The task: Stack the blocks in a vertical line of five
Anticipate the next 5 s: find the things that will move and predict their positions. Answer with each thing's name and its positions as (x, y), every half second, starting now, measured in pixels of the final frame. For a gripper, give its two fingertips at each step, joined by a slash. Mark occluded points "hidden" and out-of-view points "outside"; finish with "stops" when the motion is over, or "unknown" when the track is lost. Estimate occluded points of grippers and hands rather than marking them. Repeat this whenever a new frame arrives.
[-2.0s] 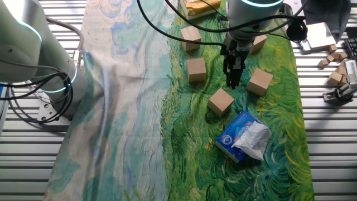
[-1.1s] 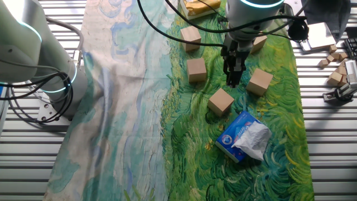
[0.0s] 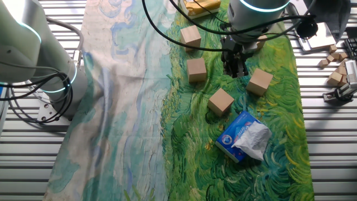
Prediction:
gripper: (227, 73)/(227, 73) (227, 73)/(227, 73) (227, 73)/(227, 73) (226, 73)/(226, 73) (228, 70)/(228, 70) (235, 63)/(235, 63) (256, 48)/(256, 48) (267, 36)/(267, 36) stops

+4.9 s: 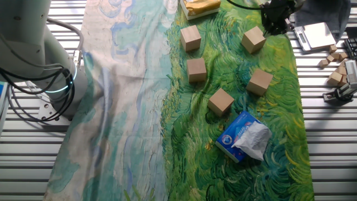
gripper: (266, 37)/(266, 37) (266, 37)/(266, 37) (266, 36)/(266, 36) (263, 32)/(264, 33) (254, 32)/(261, 37) (251, 27)/(265, 41) (251, 25)/(267, 45) (251, 27)/(266, 48) (251, 28)/(266, 48) (250, 30)/(265, 50) (251, 33)/(262, 50)

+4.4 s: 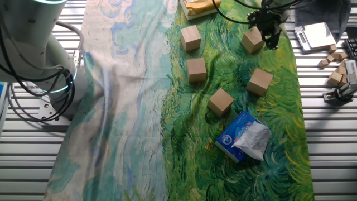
wooden cube block: (254, 40) (254, 40) (255, 41) (255, 41) (253, 37) (250, 39) (248, 40) (248, 40) (247, 39) (246, 39) (234, 35)
gripper: (250, 29)/(265, 49) (251, 32)/(263, 50) (252, 35)/(260, 49) (253, 33)/(261, 45) (251, 30)/(259, 42) (246, 32)/(253, 45) (245, 32)/(252, 45) (246, 32)/(253, 45) (247, 31)/(253, 45) (246, 31)/(251, 45) (234, 29)/(240, 43)

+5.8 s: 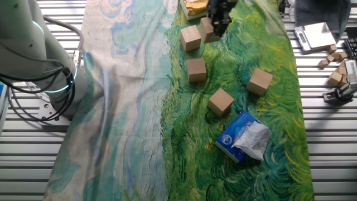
wooden cube block: (210, 30) (199, 30) (195, 31) (195, 31) (195, 32) (195, 31) (194, 31) (192, 30) stops
gripper: (208, 22)/(213, 36) (197, 21)/(200, 36) (195, 22)/(198, 37) (195, 23)/(200, 37) (194, 23)/(201, 37) (193, 23)/(200, 36) (189, 21)/(195, 34) stops

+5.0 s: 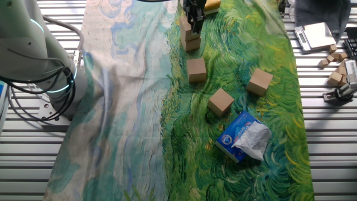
gripper: (188, 20)/(193, 33) (188, 20)/(193, 33) (188, 21)/(193, 34) (188, 21)/(193, 34) (188, 21)/(193, 34) (188, 21)/(193, 34) (188, 21)/(193, 34) (187, 18)/(194, 36) (184, 15)/(192, 33) (184, 14)/(193, 32) (190, 22)/(200, 41)

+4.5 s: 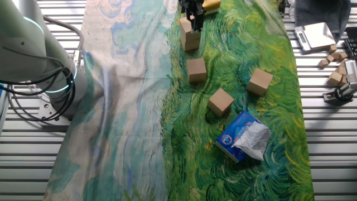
wooden cube block: (196, 70) (196, 70) (196, 70) (196, 70) (196, 70) (196, 70) (196, 70) (197, 69) (199, 67) (200, 63) (198, 48)
gripper: (184, 14)/(193, 32) (190, 23)/(200, 41) (198, 30)/(210, 49) (199, 42)/(209, 60) (194, 51)/(203, 69) (191, 56)/(200, 75) (191, 59)/(200, 77) (192, 60)/(199, 76) (193, 61)/(199, 75) (196, 54)/(204, 69) (194, 39)/(203, 53)

